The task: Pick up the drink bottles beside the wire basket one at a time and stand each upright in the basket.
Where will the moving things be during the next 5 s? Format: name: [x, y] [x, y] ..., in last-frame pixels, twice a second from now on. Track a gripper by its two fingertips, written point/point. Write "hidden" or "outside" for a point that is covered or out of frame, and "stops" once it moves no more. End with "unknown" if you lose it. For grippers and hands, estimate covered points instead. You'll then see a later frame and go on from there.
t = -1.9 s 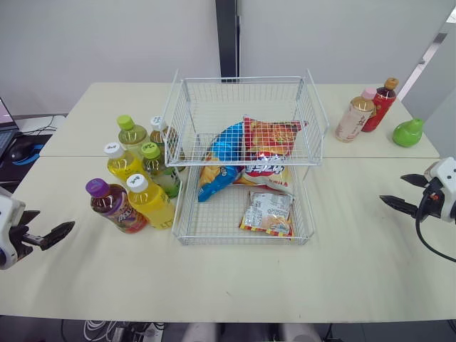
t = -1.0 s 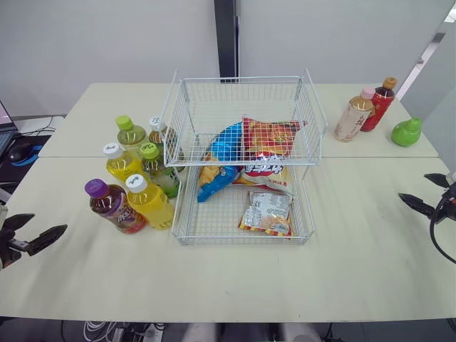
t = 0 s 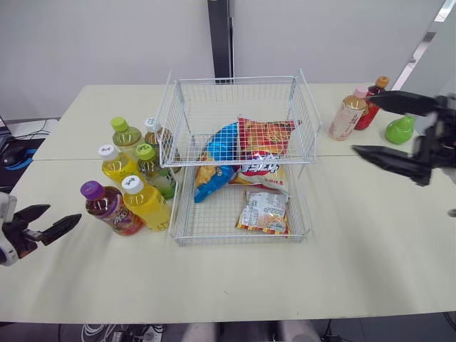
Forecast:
purple-capped iced tea bottle: [113, 210] [117, 208] [117, 208] [115, 209] [128, 180] [161, 107] [193, 33] [256, 59] [275, 74] [267, 76] [264, 77]
yellow pear drink bottle with green label: [124, 172] [129, 169] [128, 170] [126, 170] [124, 170] [120, 170] [116, 170] hidden hidden [115, 172] [116, 171]
left gripper: [51, 205]/[81, 214] [43, 196]/[80, 201] [65, 182]/[104, 187] [91, 174]/[121, 179] [102, 175]/[119, 179] outside outside [286, 16]/[297, 25] [282, 26]/[294, 39] [223, 19]/[240, 41] [122, 55]/[149, 78]
right gripper: [366, 98]/[351, 147] [306, 128]/[305, 177] [293, 136]/[296, 185] [292, 136]/[295, 185] [298, 132]/[298, 181] [315, 124]/[308, 173] [333, 117]/[318, 165] [351, 114]/[324, 155] [353, 115]/[325, 155] [349, 118]/[324, 159] [310, 121]/[300, 169]

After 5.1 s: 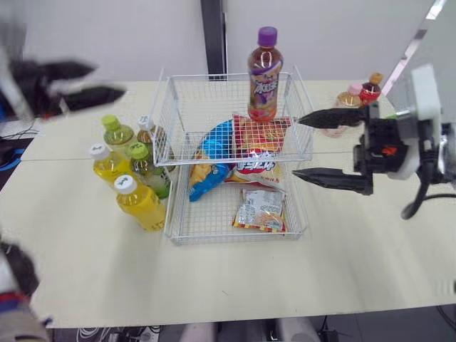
purple-capped iced tea bottle: [264, 77] [274, 78] [272, 78] [271, 78] [271, 78] [271, 78] [272, 78] [276, 77] [269, 75] stops
yellow pear drink bottle with green label: [116, 170] [124, 166] [122, 167] [121, 167] [121, 168] [117, 168] [93, 151] [73, 68] [176, 28] [213, 61] [227, 75]
pale green bottle with lime cap: [123, 143] [132, 140] [130, 140] [129, 140] [129, 140] [129, 140] [129, 140] [132, 139] [125, 140] stops
left gripper: [96, 68]/[125, 90] [78, 127]/[109, 140] [89, 133]/[123, 140] [106, 140]/[125, 144] [109, 142]/[124, 146] [105, 142]/[121, 146] [76, 115]/[93, 120] [19, 26]/[36, 32] outside [231, 28]/[242, 43] [189, 45]/[205, 60]
right gripper: [297, 121]/[292, 172] [275, 134]/[273, 186] [269, 136]/[269, 187] [271, 136]/[271, 187] [276, 133]/[275, 184] [277, 134]/[277, 185] [281, 127]/[276, 180] [296, 112]/[286, 167] [328, 99]/[306, 149] [340, 102]/[313, 149] [332, 106]/[308, 154]

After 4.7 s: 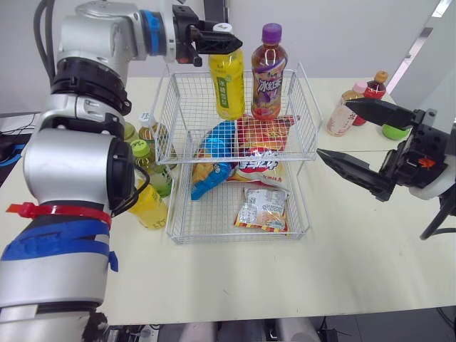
purple-capped iced tea bottle: [269, 75] [267, 76] [265, 76] [265, 77] [270, 79] [264, 80] [264, 80] [265, 79] [267, 78] [264, 77] [259, 75]
pale green bottle with lime cap: [125, 140] [125, 140] [125, 140] [127, 139] [133, 139] [127, 140] [127, 140] [110, 130] [92, 76] [132, 26] [178, 47]
left gripper: [231, 28]/[242, 43] [161, 56]/[180, 71] [90, 85]/[117, 98] [38, 115]/[71, 126] [60, 135]/[93, 141] [91, 113]/[121, 117] [111, 110]/[133, 114] [99, 98]/[113, 102] [68, 76]/[85, 81] outside outside
right gripper: [345, 103]/[316, 150] [323, 108]/[302, 157] [301, 114]/[287, 165] [278, 122]/[271, 174] [260, 134]/[251, 181] [257, 128]/[246, 174] [257, 126]/[244, 171] [263, 119]/[248, 164] [275, 107]/[259, 152] [287, 99]/[266, 143] [294, 97]/[271, 140]

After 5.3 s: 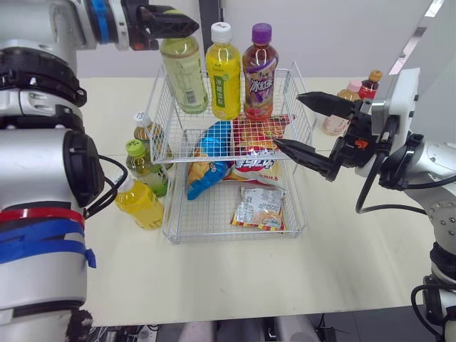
yellow pear drink bottle with green label: [222, 74] [222, 74] [222, 74] [219, 76] [229, 79] [228, 79] [227, 79] [228, 79] [231, 78] [228, 77] [227, 76]
pale green bottle with lime cap: [184, 66] [186, 69] [188, 73] [183, 74] [194, 77] [194, 78] [194, 78] [195, 77] [197, 76] [193, 75] [192, 74]
yellow passion fruit drink bottle: [138, 203] [138, 203] [138, 203] [135, 204] [144, 200] [144, 199] [144, 199] [122, 182] [95, 91] [197, 59] [254, 91]
left gripper: [185, 14]/[199, 26] [168, 8]/[186, 24] [152, 3]/[172, 22] [46, 33]/[79, 56] [82, 156]/[112, 174] [111, 170]/[149, 178] [135, 170]/[155, 173] [104, 146]/[122, 149] [63, 31]/[85, 37] [179, 6]/[199, 10] [262, 35]/[279, 54]
right gripper: [296, 96]/[273, 140] [297, 97]/[274, 141] [298, 98]/[275, 142] [280, 107]/[264, 153] [278, 137]/[281, 190] [275, 146]/[284, 201] [274, 146]/[283, 202] [279, 143]/[285, 197] [301, 132]/[300, 183] [320, 123]/[311, 171] [334, 116]/[318, 163]

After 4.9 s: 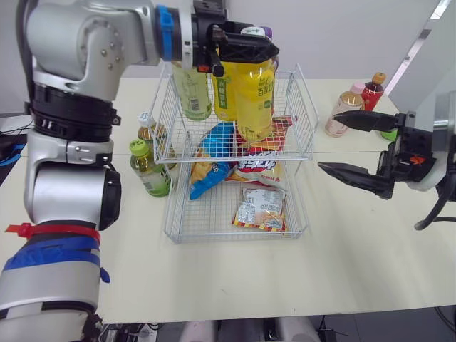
yellow passion fruit drink bottle: [254, 89] [254, 101] [254, 102] [253, 103] [254, 103] [257, 103] [260, 104] stops
green tea bottle with green cap: [150, 169] [150, 169] [150, 169] [149, 170] [150, 169] [153, 169] [156, 168] [152, 166] [133, 141] [118, 54] [191, 84]
left gripper: [261, 31]/[279, 51] [264, 49]/[280, 68] [267, 40]/[283, 71] [169, 24]/[189, 53] [68, 90]/[96, 109] [97, 107]/[122, 121] [126, 124]/[149, 134] [137, 134]/[156, 140] [114, 107]/[131, 110] [93, 5]/[111, 7] [185, 29]/[202, 41]
right gripper: [333, 117]/[318, 163] [338, 113]/[320, 160] [338, 113]/[318, 160] [324, 118]/[309, 167] [296, 130]/[289, 183] [292, 144]/[286, 197] [287, 158]/[283, 211] [286, 164]/[282, 217] [292, 153]/[287, 207] [306, 130]/[295, 185] [309, 126]/[293, 178]

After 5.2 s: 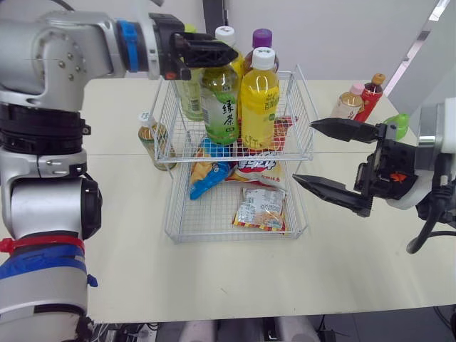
amber tea bottle with white cap: [157, 143] [157, 143] [157, 143] [157, 144] [162, 143] [157, 142] [149, 140] [142, 138] [134, 126] [126, 70] [120, 25]
left gripper: [222, 39]/[238, 54] [232, 46]/[247, 61] [180, 13]/[202, 36] [78, 27]/[112, 48] [66, 122]/[99, 134] [108, 115]/[137, 125] [112, 111]/[137, 120] [117, 107]/[136, 114] [120, 103]/[136, 110] outside outside
right gripper: [310, 124]/[292, 175] [310, 126]/[292, 177] [316, 126]/[297, 176] [303, 129]/[290, 182] [277, 143]/[269, 196] [280, 151]/[270, 201] [286, 142]/[273, 192] [292, 134]/[277, 183] [297, 126]/[279, 175] [297, 122]/[279, 171] [298, 119]/[279, 167]

